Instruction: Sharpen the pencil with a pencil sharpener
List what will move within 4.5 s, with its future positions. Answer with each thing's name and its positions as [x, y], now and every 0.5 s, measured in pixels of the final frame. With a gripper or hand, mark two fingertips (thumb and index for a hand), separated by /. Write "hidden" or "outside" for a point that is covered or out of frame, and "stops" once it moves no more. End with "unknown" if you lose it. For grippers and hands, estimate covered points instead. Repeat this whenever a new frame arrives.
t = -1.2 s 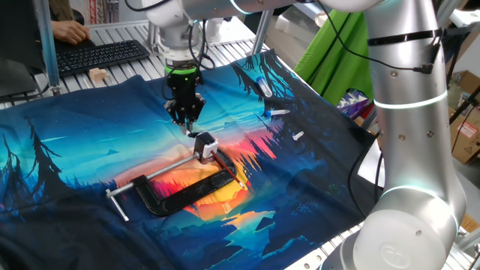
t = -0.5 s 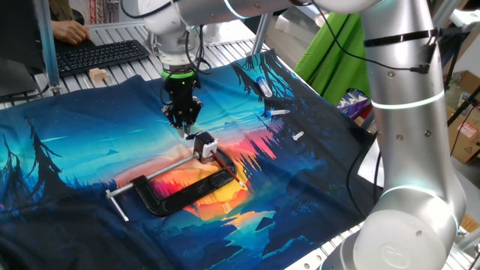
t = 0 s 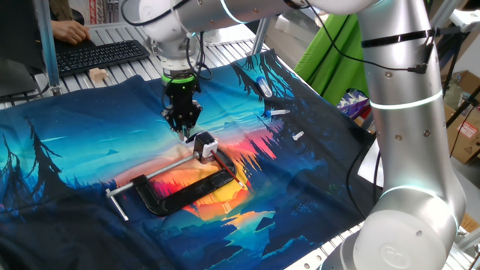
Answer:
human hand: [77, 43]/[82, 40] [77, 43]/[82, 40] [77, 43]/[82, 40] [77, 43]/[82, 40] [77, 43]/[82, 40] [77, 43]/[82, 40] [77, 43]/[82, 41] [77, 44]/[83, 41] [85, 38]/[94, 35] [92, 31]/[105, 29]
gripper: [183, 140]/[186, 139] [185, 140]/[187, 139] [187, 140]/[189, 140] [190, 140]/[192, 139] [192, 139]/[194, 139] [192, 139]/[194, 139] [188, 139]/[198, 136] [189, 129]/[200, 126] [194, 114]/[205, 112] [207, 110]/[217, 108]

